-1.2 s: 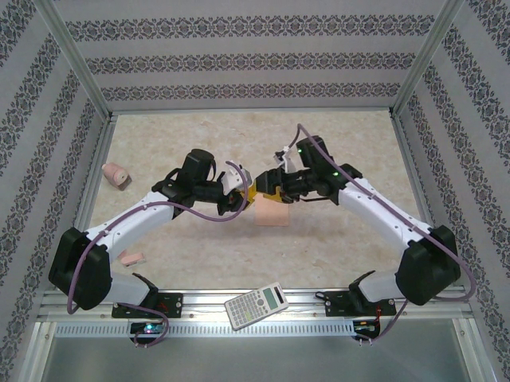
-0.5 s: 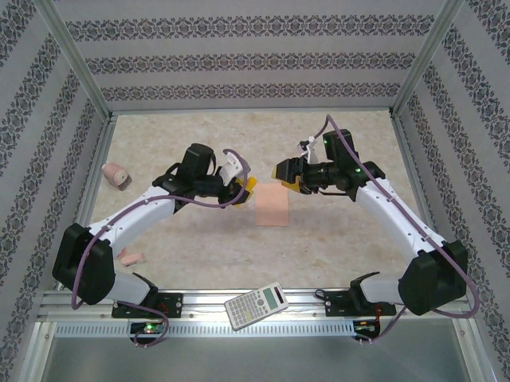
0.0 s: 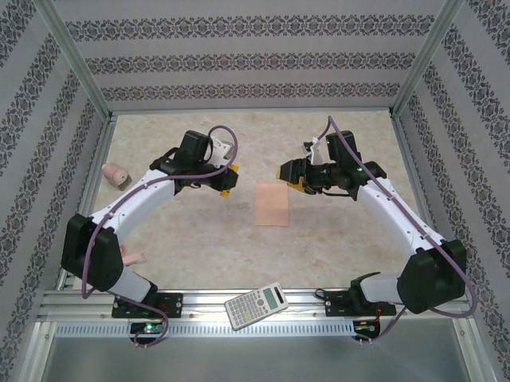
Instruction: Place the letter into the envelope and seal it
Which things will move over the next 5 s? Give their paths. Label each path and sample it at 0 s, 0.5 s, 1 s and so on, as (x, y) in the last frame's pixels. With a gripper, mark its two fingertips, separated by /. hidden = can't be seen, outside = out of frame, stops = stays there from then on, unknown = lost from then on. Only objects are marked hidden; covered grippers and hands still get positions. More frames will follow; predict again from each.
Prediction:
yellow glue stick: (229, 181) (217, 195) (214, 205) (212, 209) (213, 213) stops
robot's left gripper: (231, 177)/(236, 179) (217, 194)/(222, 194) (213, 205)/(219, 204) (211, 208)/(216, 207) (207, 211)/(219, 209) (199, 207)/(225, 203) (184, 167)/(212, 164) (144, 179)/(173, 176) (146, 180)/(175, 179) (150, 182)/(177, 182) (148, 175)/(176, 175)
robot's right gripper: (277, 176)/(287, 183) (280, 184)/(290, 192) (280, 186)/(290, 193) (280, 189)/(291, 197) (282, 191)/(292, 198) (282, 191)/(293, 198) (298, 169)/(319, 180) (323, 158)/(350, 162) (332, 170)/(360, 173) (332, 172)/(360, 173) (329, 172)/(356, 172)

